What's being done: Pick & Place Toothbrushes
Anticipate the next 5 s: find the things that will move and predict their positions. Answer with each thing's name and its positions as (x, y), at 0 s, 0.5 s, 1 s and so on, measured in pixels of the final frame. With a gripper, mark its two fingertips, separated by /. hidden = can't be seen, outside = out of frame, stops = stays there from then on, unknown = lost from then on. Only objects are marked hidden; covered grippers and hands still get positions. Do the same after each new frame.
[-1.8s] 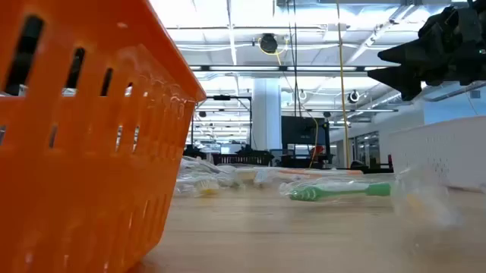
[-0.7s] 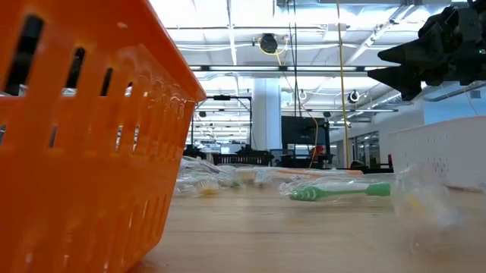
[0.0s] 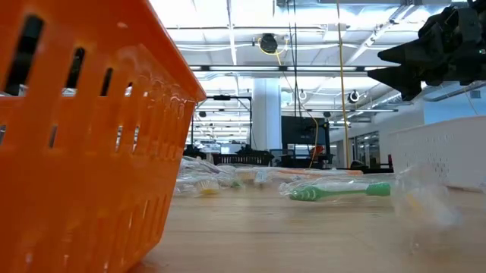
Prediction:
robot's left gripper: (152, 75)/(152, 75) (152, 75)/(152, 75) (152, 75)/(152, 75) (152, 75)/(152, 75) (152, 75)/(152, 75) (153, 69)/(152, 69) (152, 52)/(152, 52) (152, 54)/(152, 54) stops

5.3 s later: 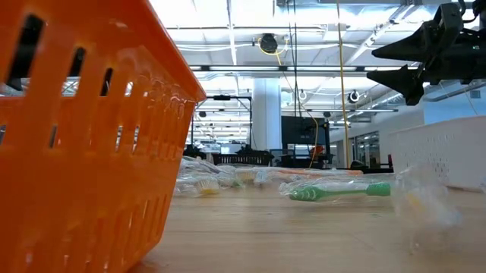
wrapped pale green toothbrush: hidden hidden hidden hidden hidden hidden hidden hidden hidden (333, 166) (299, 118)
robot's right gripper: (373, 66)/(370, 84) (373, 66)/(370, 84) (369, 75)/(370, 90) (352, 92)/(359, 97) (340, 126)/(350, 130) (340, 142)/(350, 144) (339, 158)/(350, 159) (337, 172)/(349, 173) (343, 173)/(344, 173) (320, 158)/(320, 158) (286, 104)/(286, 104)

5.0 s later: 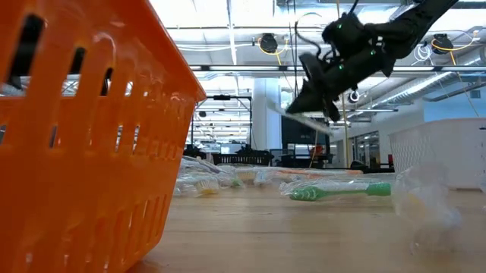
wrapped pale green toothbrush: (299, 118) (284, 85) (284, 57) (287, 42) (283, 36) (282, 36) (282, 36) (283, 39) (285, 41) (286, 44) (286, 50)
robot's left gripper: (152, 52)/(152, 52) (164, 27)/(164, 27) (219, 24)/(219, 24) (237, 13)/(237, 1) (253, 23)/(254, 9) (271, 17)/(273, 4) (271, 15)/(273, 3) (271, 10)/(272, 9) (273, 15)/(273, 14) (273, 18)/(273, 18) (274, 21)/(274, 21)
robot's right gripper: (286, 104)/(286, 104) (272, 71)/(272, 71) (275, 39)/(275, 39) (279, 34)/(279, 34) (275, 22)/(275, 22) (275, 23)/(275, 23) (275, 24)/(275, 24) (275, 24)/(275, 24) (276, 29)/(276, 29) (279, 31)/(279, 31) (296, 24)/(296, 24)

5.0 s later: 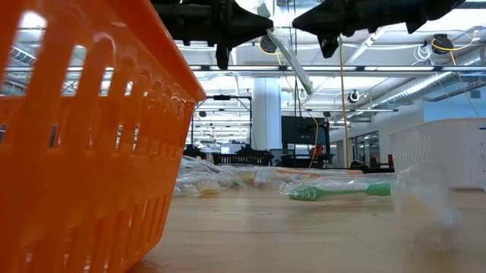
wrapped pale green toothbrush: (286, 50) (263, 43) (236, 75) (228, 106) (231, 123) (240, 131) (247, 133) (242, 136) (236, 138) (234, 135) (228, 133)
robot's left gripper: (274, 21)/(274, 21) (253, 4)/(253, 4) (238, 50)/(238, 50) (232, 82)/(232, 82) (234, 100)/(234, 100) (246, 111)/(246, 111) (250, 115)/(251, 115) (244, 122)/(249, 120) (236, 125)/(245, 123) (235, 116)/(246, 115) (225, 114)/(236, 115)
robot's right gripper: (296, 24)/(296, 24) (301, 32)/(301, 32) (301, 32)/(301, 32) (300, 32)/(300, 32) (297, 43)/(297, 43) (291, 46)/(291, 46) stops

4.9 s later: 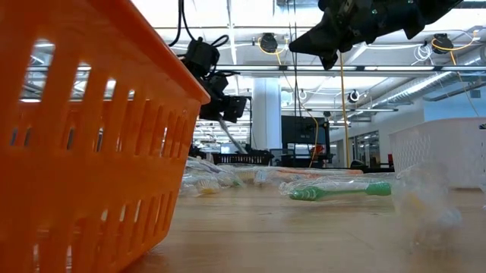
wrapped green toothbrush: (210, 171) (210, 171) (210, 171) (210, 171) (210, 171) (210, 171) (216, 171) (216, 168) (225, 133) (236, 99) (259, 73)
robot's left gripper: (229, 115)/(240, 116) (224, 116)/(236, 118) (219, 107)/(224, 106) (220, 135)/(215, 136) (212, 156)/(204, 158) (215, 161)/(208, 164) (210, 178)/(207, 179) (204, 156)/(204, 156) (211, 107)/(211, 107) (230, 78)/(230, 78) (245, 58)/(245, 58)
robot's right gripper: (292, 47)/(292, 47) (292, 47)/(292, 47) (292, 48)/(292, 48) (293, 49)/(293, 49) (292, 49)/(292, 49) (292, 47)/(292, 47) (292, 47)/(292, 47) (292, 47)/(292, 47) (287, 56)/(287, 56) (268, 70)/(268, 71) (265, 58)/(264, 70)

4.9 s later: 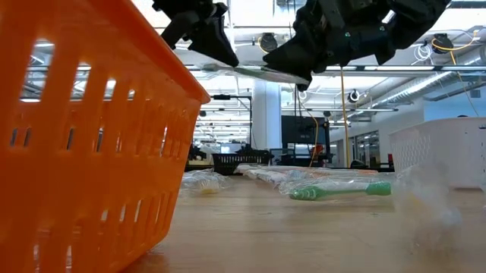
wrapped green toothbrush: (256, 74) (271, 72) (276, 73) (276, 76) (275, 77) (270, 72) (257, 86) (243, 105) (239, 125) (237, 126) (235, 125)
robot's left gripper: (242, 62)/(242, 62) (258, 56)/(258, 56) (263, 56)/(263, 56) (263, 56)/(263, 56) (256, 49)/(257, 53) (237, 39)/(239, 42) (231, 56)/(232, 58) (223, 74)/(224, 75) (226, 71)/(227, 72) (229, 69)/(230, 69) (229, 69)/(230, 69)
robot's right gripper: (265, 59)/(264, 69) (265, 53)/(263, 66) (258, 72)/(258, 84) (255, 76)/(255, 77) (256, 81)/(256, 81) (255, 78)/(255, 78) (241, 86)/(242, 86) (230, 106)/(230, 106) (232, 124)/(233, 125) (233, 123)/(234, 123) (233, 120)/(235, 121)

